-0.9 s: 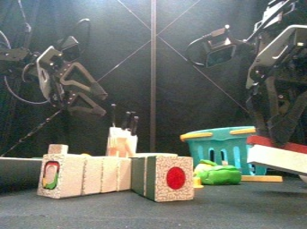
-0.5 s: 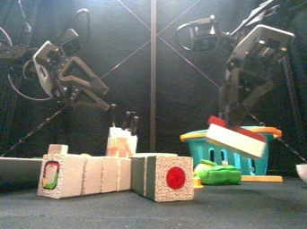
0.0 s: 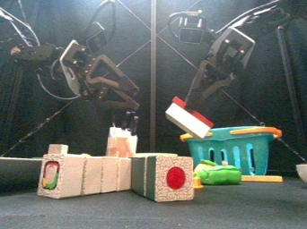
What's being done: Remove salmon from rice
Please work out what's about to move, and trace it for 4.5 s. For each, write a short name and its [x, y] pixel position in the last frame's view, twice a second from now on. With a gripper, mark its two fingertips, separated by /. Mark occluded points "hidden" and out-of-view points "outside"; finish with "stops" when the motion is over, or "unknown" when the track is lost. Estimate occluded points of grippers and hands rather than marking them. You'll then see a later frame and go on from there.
red toy salmon slice: [193, 113] [190, 117] [188, 117] [187, 118] [186, 118] stops
white toy rice block: [188, 121] [185, 124] [183, 125] [181, 127] [181, 127] [182, 127] [182, 127] [181, 127] [177, 126] [175, 123]
left gripper: [138, 91]/[139, 107] [159, 101]/[157, 115] [175, 113]/[169, 124] [181, 118]/[173, 129] [179, 122]/[172, 131] [181, 125]/[175, 131] [182, 127]/[177, 131] [181, 126]/[176, 131] [176, 123]/[172, 128] [174, 118]/[169, 124]
right gripper: [189, 111]/[187, 115] [186, 114]/[184, 117] [183, 115]/[182, 118] [182, 117]/[181, 120] [181, 117]/[180, 120] [182, 117]/[181, 120] [182, 117]/[181, 120] [181, 117]/[180, 120] [180, 117]/[179, 120] [183, 114]/[181, 117]

